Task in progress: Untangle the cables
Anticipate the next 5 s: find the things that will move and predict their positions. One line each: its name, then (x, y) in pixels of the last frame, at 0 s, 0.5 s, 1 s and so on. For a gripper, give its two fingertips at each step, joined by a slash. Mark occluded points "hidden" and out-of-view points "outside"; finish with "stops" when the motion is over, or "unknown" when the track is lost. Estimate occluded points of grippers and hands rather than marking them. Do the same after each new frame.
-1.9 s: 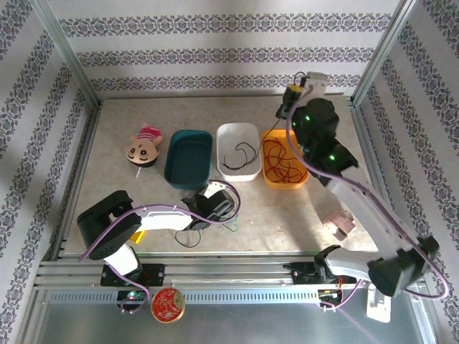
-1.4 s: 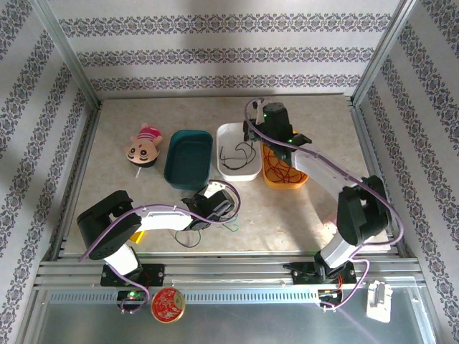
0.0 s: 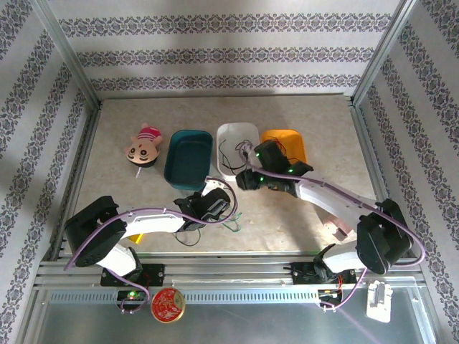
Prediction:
black cable: (199, 226) (199, 226) (203, 224) (249, 186) (286, 160) (293, 131) (284, 113) (244, 142) (239, 154) stops
left gripper: (223, 207)/(224, 210) (223, 207)/(224, 210) (224, 208)/(226, 211) (226, 208)/(228, 211) (226, 208)/(227, 211) (224, 208)/(226, 211) (222, 206)/(224, 210) (220, 203)/(222, 208) (218, 203)/(220, 208) (215, 201)/(217, 206) (211, 201)/(213, 205)
right gripper: (239, 184)/(242, 177) (231, 200)/(229, 197) (241, 201)/(240, 199) (295, 142)/(298, 142) (344, 108)/(347, 109) (345, 70)/(349, 71) (323, 45)/(327, 46) (260, 89)/(264, 88) (244, 140)/(246, 136) (234, 137)/(240, 128) (243, 145)/(250, 134)

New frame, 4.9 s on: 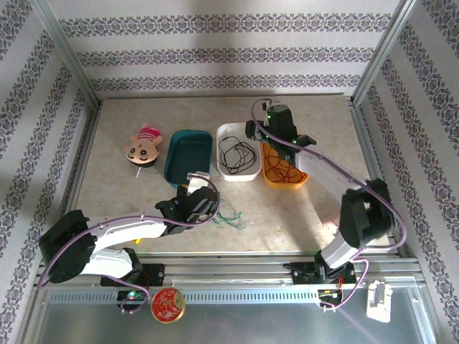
black cable: hidden (206, 212) (206, 212) (209, 214) (213, 217) (210, 205) (223, 185) (240, 164) (257, 143) (246, 132) (240, 137)
green cable: (229, 218) (229, 216) (229, 216) (239, 202) (250, 188) (253, 184) (254, 184) stops
green cable: (227, 216) (225, 214) (225, 214) (231, 206) (236, 198) stops
green cable: (227, 216) (227, 215) (227, 215) (233, 205) (238, 195) stops
left gripper: (212, 201)/(214, 205) (209, 202)/(211, 206) (209, 205)/(211, 208) (212, 205)/(214, 208) (215, 206)/(217, 208) (212, 188)/(213, 191) (224, 161)/(225, 164) (241, 133)/(242, 136) (257, 105)/(258, 108) (244, 89)/(245, 93) (237, 109)/(238, 113)
right gripper: (247, 134)/(255, 123) (226, 188)/(232, 178) (229, 221)/(226, 217) (247, 206)/(245, 202) (265, 191)/(264, 188) (270, 188)/(269, 185) (272, 189)/(272, 186) (275, 190)/(274, 187) stops

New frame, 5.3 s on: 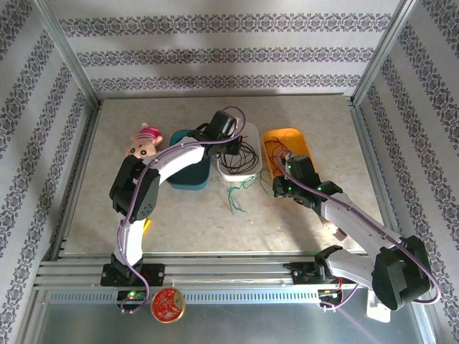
green cable: (257, 183) (262, 169) (272, 154) (265, 150) (260, 148) (247, 145) (217, 143) (187, 155) stops
left gripper: (237, 146)/(239, 149) (235, 141)/(248, 146) (235, 169)/(251, 176) (238, 163)/(259, 182) (247, 158)/(252, 172) (236, 157)/(236, 160) (206, 152)/(207, 155) (188, 153)/(193, 157) (190, 145)/(208, 152) (201, 160)/(214, 171) (214, 169)/(224, 181)
right gripper: (275, 189)/(275, 186) (273, 182)/(273, 179) (275, 168)/(275, 166) (269, 171)/(269, 168) (268, 171)/(269, 167) (272, 174)/(275, 164) (268, 170)/(273, 160) (261, 179)/(265, 168) (240, 206)/(239, 195) (245, 222)/(236, 211) (242, 220)/(235, 210)

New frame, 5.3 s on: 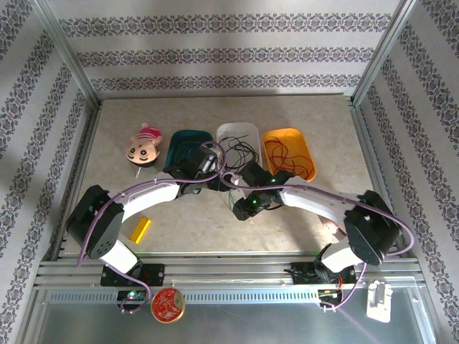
green cable: (240, 197) (240, 197) (240, 197) (239, 197) (239, 197) (242, 180) (243, 167) (240, 164) (235, 161) (232, 157) (229, 153)
green cable: (247, 193) (247, 193) (247, 193) (246, 194) (245, 194) (246, 180) (247, 172) (254, 182) (258, 188) stops
left gripper: (222, 175)/(230, 188) (222, 176)/(230, 188) (221, 177)/(229, 190) (220, 179)/(227, 191) (219, 180)/(226, 192) (228, 175)/(235, 186) (233, 172)/(237, 179) (230, 169)/(231, 173) (225, 165)/(226, 168) (220, 161)/(221, 164) (214, 157)/(215, 161)
right gripper: (240, 219)/(234, 209) (249, 221)/(240, 209) (247, 219)/(240, 210) (245, 218)/(240, 212) (243, 216)/(240, 214) (243, 197)/(241, 194) (247, 185)/(246, 181) (260, 184)/(258, 177) stops

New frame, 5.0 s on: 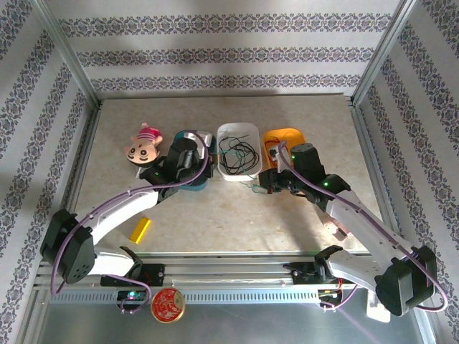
green cable: (229, 153) (210, 150) (192, 148) stops
green cable: (258, 188) (258, 188) (258, 188) (258, 188) (258, 188) (258, 188) (255, 191) hidden (243, 180) (241, 180) (236, 175)
left gripper: (214, 157)/(215, 161) (197, 155)/(199, 159) (181, 152)/(183, 157) (185, 144)/(194, 150) (196, 140)/(211, 147) (200, 146)/(214, 154) (201, 146)/(215, 154) (206, 148)/(221, 156) (223, 162)/(240, 169) (239, 168)/(248, 173) (234, 158)/(236, 161)
right gripper: (262, 184)/(260, 176) (249, 173)/(249, 164) (236, 162)/(238, 151) (245, 174)/(245, 163) (257, 191)/(255, 180) (256, 196)/(252, 185) (252, 203)/(249, 192) (257, 211)/(254, 205) (252, 199)/(250, 195) (245, 194)/(243, 191) (244, 193)/(241, 187)

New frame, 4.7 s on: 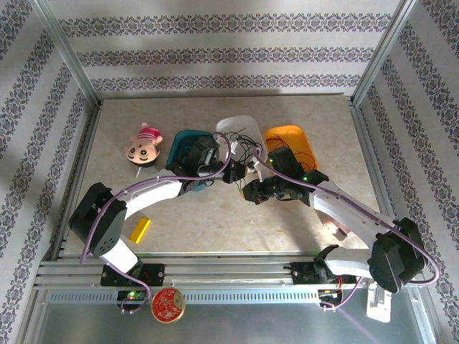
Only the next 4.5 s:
green cable: (240, 180) (232, 171) (220, 164) (207, 157) (197, 151) (199, 151) stops
left gripper: (245, 168)/(247, 171) (227, 151)/(228, 155) (208, 146)/(214, 150) (188, 140)/(200, 146) (162, 137)/(181, 144) (123, 163)/(148, 162) (132, 162)/(165, 164) (129, 163)/(163, 165) (125, 164)/(161, 166) (123, 164)/(159, 166)
right gripper: (242, 194)/(241, 191) (245, 191)/(242, 185) (255, 187)/(255, 179) (266, 183)/(267, 173) (280, 178)/(286, 166) (295, 164)/(335, 166) (296, 158)/(334, 158) stops

